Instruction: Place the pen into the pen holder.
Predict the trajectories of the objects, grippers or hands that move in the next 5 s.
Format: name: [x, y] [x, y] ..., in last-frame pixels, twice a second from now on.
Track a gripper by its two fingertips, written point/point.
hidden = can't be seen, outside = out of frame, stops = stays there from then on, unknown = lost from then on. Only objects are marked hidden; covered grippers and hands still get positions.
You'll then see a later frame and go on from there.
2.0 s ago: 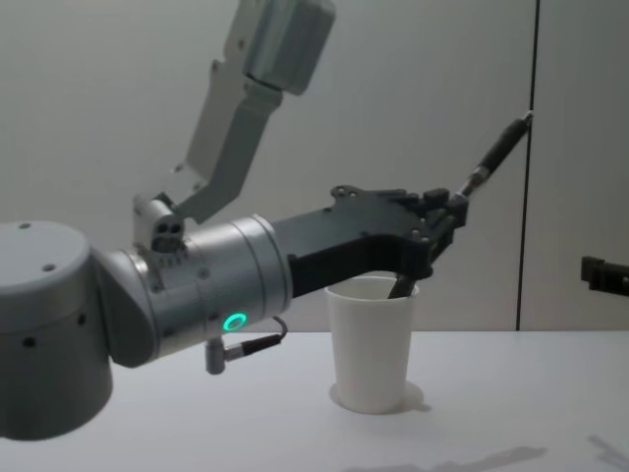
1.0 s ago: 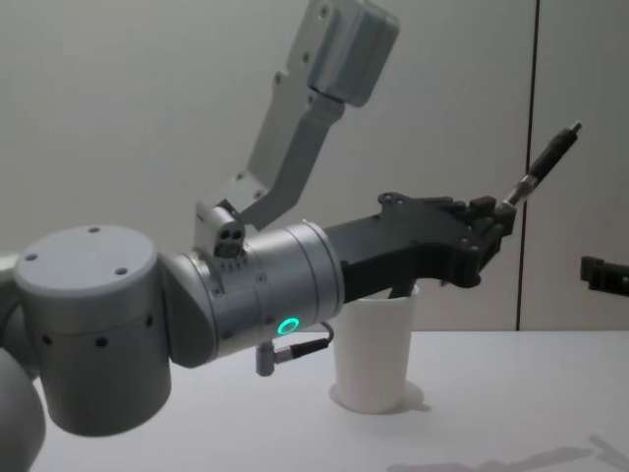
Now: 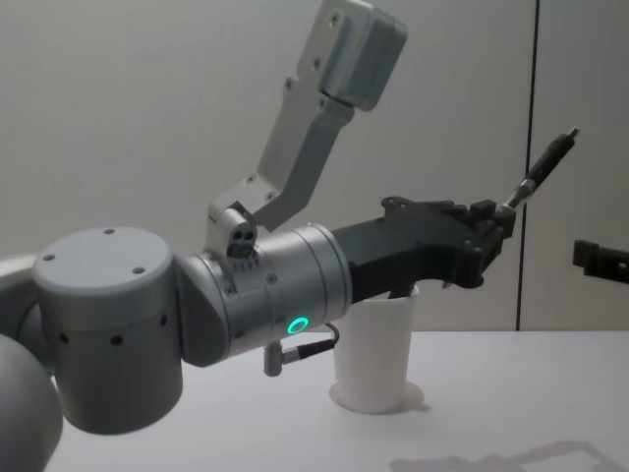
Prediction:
right gripper: [577, 253]/[627, 248] [570, 237]/[627, 234] [584, 229]/[627, 226] [598, 218]/[627, 216] [616, 194]/[627, 195] [618, 183]/[626, 189] [581, 195]/[609, 218] [552, 200]/[591, 232] [537, 194]/[571, 225] [542, 182]/[576, 217] [547, 171]/[581, 209]

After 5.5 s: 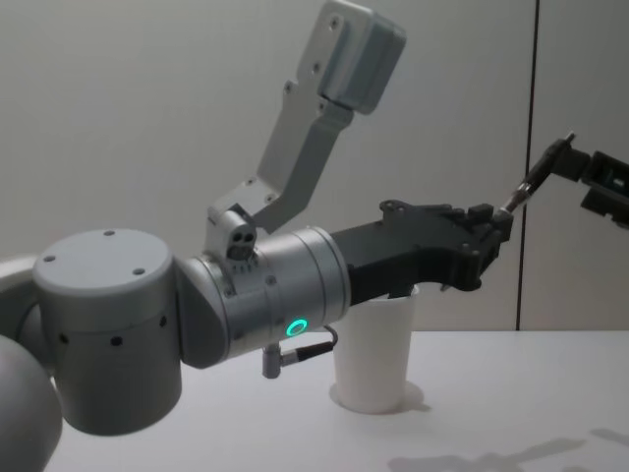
black and clear ballpoint pen: [508, 210] [508, 210] [508, 210] [508, 210] [508, 210] [508, 210] [508, 210] [508, 210] [508, 210] [508, 211] [518, 231]
right gripper: [552, 159]/[587, 201] [547, 161]/[579, 201] [542, 163]/[574, 202] [538, 165]/[570, 203] [530, 166]/[563, 203] [520, 164]/[551, 201] [509, 162]/[540, 199] [509, 167]/[536, 199] [510, 172]/[533, 199] [513, 177]/[529, 193] [518, 182]/[528, 183]

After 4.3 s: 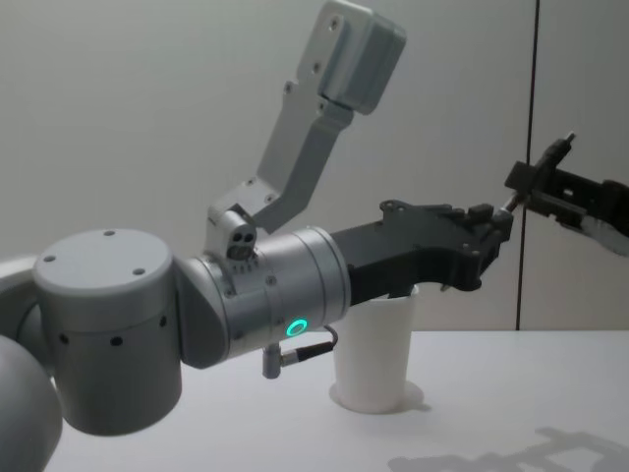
black and clear ballpoint pen: [508, 210] [507, 212] [535, 259] [538, 259] [548, 248] [563, 228] [580, 206] [578, 181] [554, 169] [531, 156] [518, 148]
right gripper: [510, 175]/[531, 200] [517, 181]/[527, 183] [520, 184]/[529, 184] [523, 183]/[532, 183] [532, 173]/[541, 174] [544, 156]/[553, 157] [556, 137]/[565, 138] [552, 117]/[561, 117] [530, 108]/[539, 107] [507, 95]/[516, 94] [494, 85]/[503, 85]

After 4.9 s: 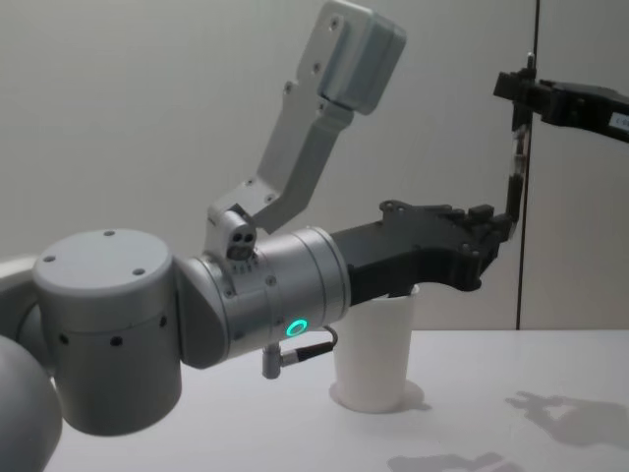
black and clear ballpoint pen: [520, 147] [509, 150] [498, 152] [485, 154] [464, 157] [450, 164] [435, 173] [424, 189] [415, 204] [411, 213] [404, 253]
right gripper: [496, 85]/[505, 85] [487, 87]/[496, 86] [477, 89]/[486, 88] [466, 91]/[475, 90] [445, 93]/[454, 93] [431, 101]/[440, 100] [417, 111]/[426, 110] [405, 127]/[414, 127] [395, 143]/[404, 142] [390, 152]/[399, 152] [385, 152]/[402, 153]

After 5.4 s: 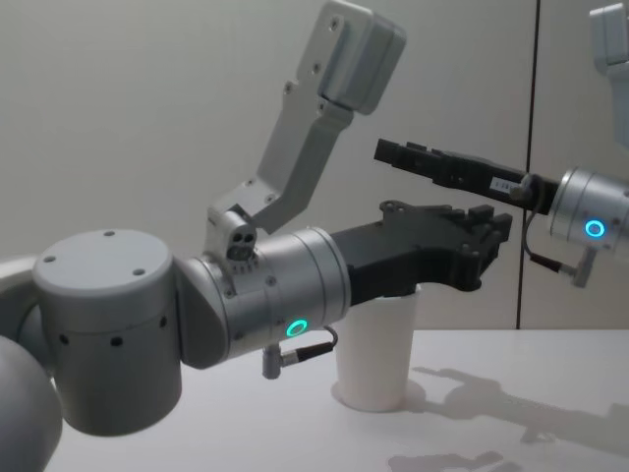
left gripper: [486, 213]/[506, 222] [486, 213]/[506, 222] [486, 213]/[506, 222] [473, 213]/[492, 222] [393, 214]/[413, 223] [316, 216]/[336, 223] [259, 217]/[280, 224] stops
right gripper: [377, 149]/[409, 151] [374, 149]/[415, 152] [374, 149]/[415, 152] [374, 151]/[416, 154] [384, 178]/[428, 180] [397, 203]/[444, 203] [412, 225]/[463, 223] [431, 239]/[487, 236] [450, 253]/[512, 248] [471, 265]/[539, 258] [498, 267]/[576, 257]

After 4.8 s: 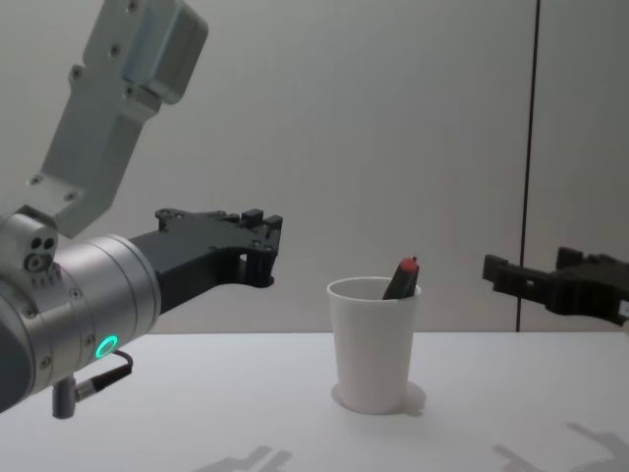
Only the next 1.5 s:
right gripper: [486, 267]/[560, 259] [515, 265]/[599, 255] [526, 262]/[612, 251] [537, 258]/[626, 247]

